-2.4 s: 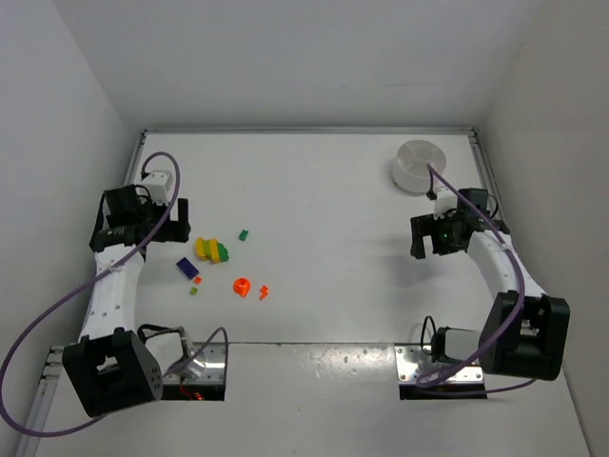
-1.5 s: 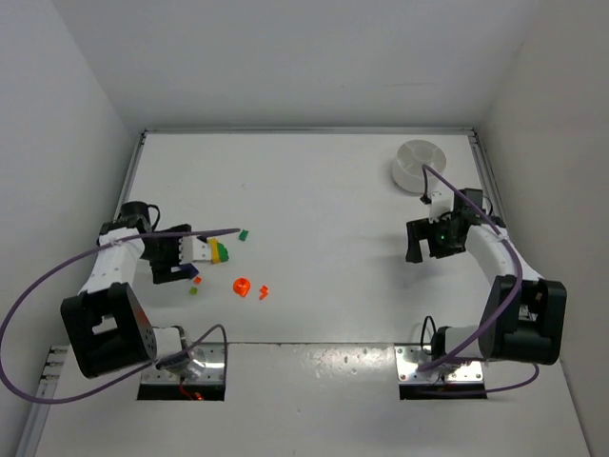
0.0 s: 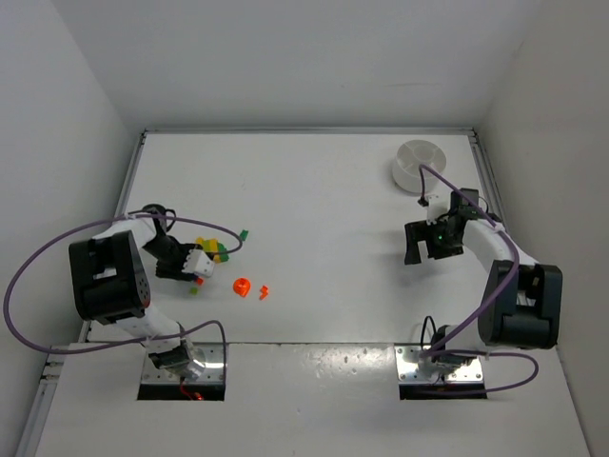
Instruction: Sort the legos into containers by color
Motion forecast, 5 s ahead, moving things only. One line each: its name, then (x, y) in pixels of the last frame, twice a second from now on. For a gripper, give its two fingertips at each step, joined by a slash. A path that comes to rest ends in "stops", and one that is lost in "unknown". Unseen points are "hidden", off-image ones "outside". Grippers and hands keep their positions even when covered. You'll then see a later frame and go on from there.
dark blue lego brick: hidden hidden hidden (264, 217) (300, 210) (310, 203) (312, 200) (375, 174) (413, 171) (423, 171) (427, 170)
robot's left gripper: (187, 265)/(181, 280) (190, 272)/(186, 282) (202, 229)/(202, 241) (264, 217)/(267, 228) (303, 213)/(307, 224) (301, 205)/(306, 216) (297, 196)/(309, 221) (279, 188)/(298, 216) (265, 193)/(287, 218) (259, 194)/(282, 218) (259, 195)/(282, 220)
robot's right gripper: (406, 262)/(433, 256) (407, 253)/(432, 247) (394, 209)/(412, 206) (341, 177)/(352, 178) (312, 194)/(325, 194) (307, 203)/(312, 203) (313, 202)/(315, 202) (373, 176)/(376, 175) (423, 174)/(426, 175) (425, 168)/(429, 169) (429, 168)/(433, 169)

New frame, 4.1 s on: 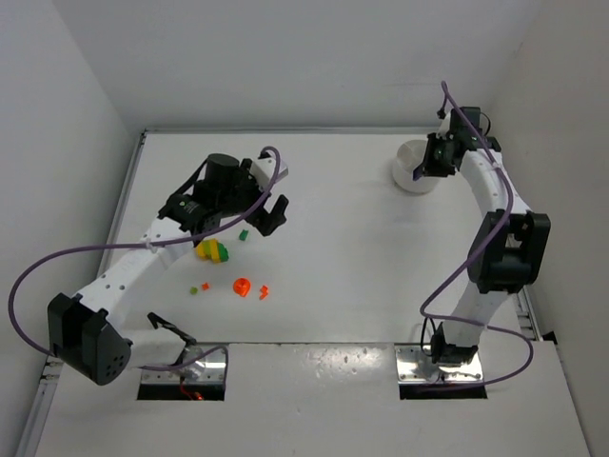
robot's left gripper: (263, 193)/(286, 219) (259, 194)/(282, 219) (259, 195)/(282, 220) (260, 197)/(282, 221) (261, 197)/(283, 222) (261, 199)/(282, 223) (230, 197)/(258, 212) (214, 230)/(237, 245) (233, 239)/(250, 250) (237, 238)/(249, 245) (241, 238)/(248, 241)
robot's right gripper: (421, 173)/(425, 173) (427, 166)/(431, 167) (429, 170)/(433, 170) (432, 167)/(436, 168) (428, 171)/(439, 174) (429, 171)/(441, 173) (421, 161)/(434, 162) (387, 206)/(398, 205) (382, 210)/(394, 209) stops

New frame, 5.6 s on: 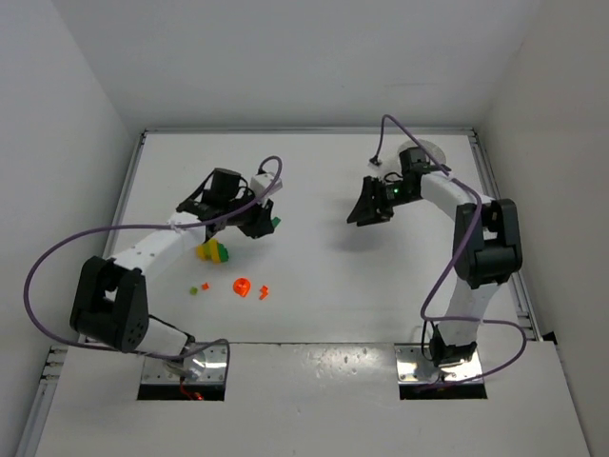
small flat green lego: (275, 223) (310, 241) (313, 245) hidden (326, 214) (373, 162) hidden hidden (403, 163) hidden hidden
robot's left gripper: (271, 227)/(274, 230) (306, 245)/(309, 249) (308, 246)/(310, 250) (304, 245)/(309, 253) (281, 223)/(301, 247) (251, 211)/(275, 226) (242, 205)/(268, 218) (240, 204)/(267, 217) (233, 205)/(258, 222) (182, 226)/(201, 249) (197, 236)/(199, 266)
robot's right gripper: (348, 221)/(356, 224) (323, 231)/(330, 235) (310, 242)/(315, 245) (309, 247)/(310, 247) (327, 216)/(329, 217) (387, 155)/(389, 155) (401, 152)/(404, 152) (403, 150)/(409, 150) (390, 156)/(401, 154) (347, 198)/(358, 197) (337, 203)/(347, 202)

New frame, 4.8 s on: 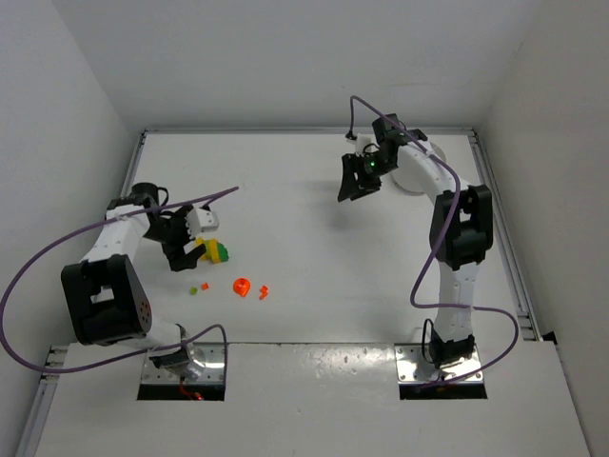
larger green lego brick: (223, 252) (223, 252) (223, 252) (223, 252) (241, 240) (273, 239) (281, 241) (283, 240) (289, 235) (326, 201) (361, 172)
yellow and lime lego stack: (207, 249) (207, 249) (209, 249) (209, 249) (228, 237) (259, 236) (267, 237) (269, 235) (268, 237) (257, 249) (247, 256)
robot's left gripper: (188, 238)/(196, 266) (209, 236)/(208, 266) (216, 237)/(217, 265) (216, 242)/(219, 261) (231, 231)/(234, 251) (270, 231)/(272, 251) (277, 233)/(280, 253) (277, 228)/(280, 248) (276, 227)/(280, 249) (259, 239)/(264, 259) (247, 233)/(260, 258)
robot's right gripper: (339, 200)/(350, 199) (331, 206)/(342, 205) (328, 208)/(339, 206) (320, 219)/(331, 220) (301, 228)/(309, 234) (287, 226)/(295, 233) (281, 229)/(289, 236) (277, 237)/(280, 241) (279, 236)/(283, 240) (313, 200)/(319, 202) (363, 168)/(371, 166)

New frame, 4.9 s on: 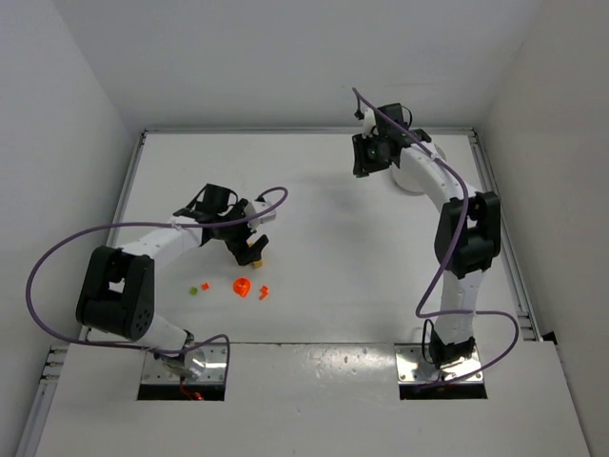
larger green lego brick: (361, 172) hidden hidden hidden (403, 160) (403, 160) hidden hidden hidden hidden hidden
robot's left gripper: (248, 233)/(260, 258) (246, 234)/(260, 258) (247, 233)/(261, 257) (247, 233)/(261, 257) (247, 233)/(261, 257) (228, 219)/(247, 241) (164, 255)/(188, 272) (165, 298)/(183, 315) (170, 292)/(183, 304) (192, 281)/(203, 294) (190, 289)/(198, 298)
robot's right gripper: (357, 171)/(366, 169) (387, 154)/(396, 150) (398, 150)/(407, 147) (404, 148)/(413, 145) (401, 148)/(417, 143) (395, 149)/(411, 145) (363, 193)/(375, 189) (352, 214)/(363, 211) (346, 217)/(356, 214) stops

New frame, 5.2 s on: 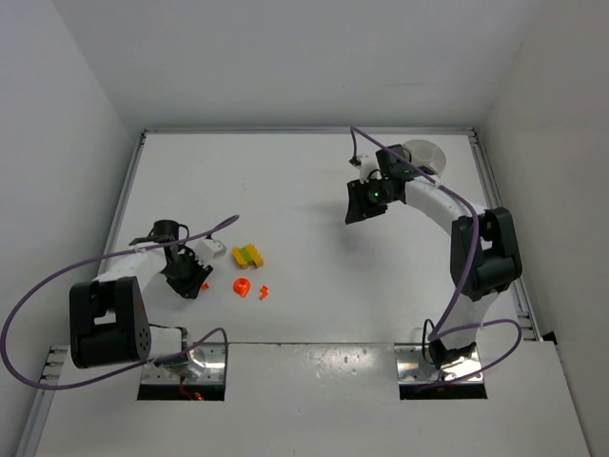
tiny lime lego: hidden hidden hidden (265, 238) (272, 236) (272, 236) hidden (314, 201) (403, 161) (438, 154) (442, 156)
robot's left gripper: (191, 290)/(197, 297) (196, 288)/(198, 290) (224, 245)/(225, 247) (266, 237)/(268, 239) (271, 237)/(273, 239) (271, 238)/(272, 240) (267, 231)/(276, 246) (248, 222)/(268, 243) (239, 219)/(259, 238) (232, 211)/(255, 228) (232, 210)/(255, 228)
robot's right gripper: (346, 221)/(356, 219) (344, 225)/(352, 222) (317, 227)/(321, 230) (281, 222)/(286, 228) (268, 232)/(272, 238) (266, 232)/(268, 236) (268, 236)/(269, 238) (309, 201)/(311, 202) (424, 142)/(427, 142) (437, 159)/(441, 160) (442, 155)/(445, 155)

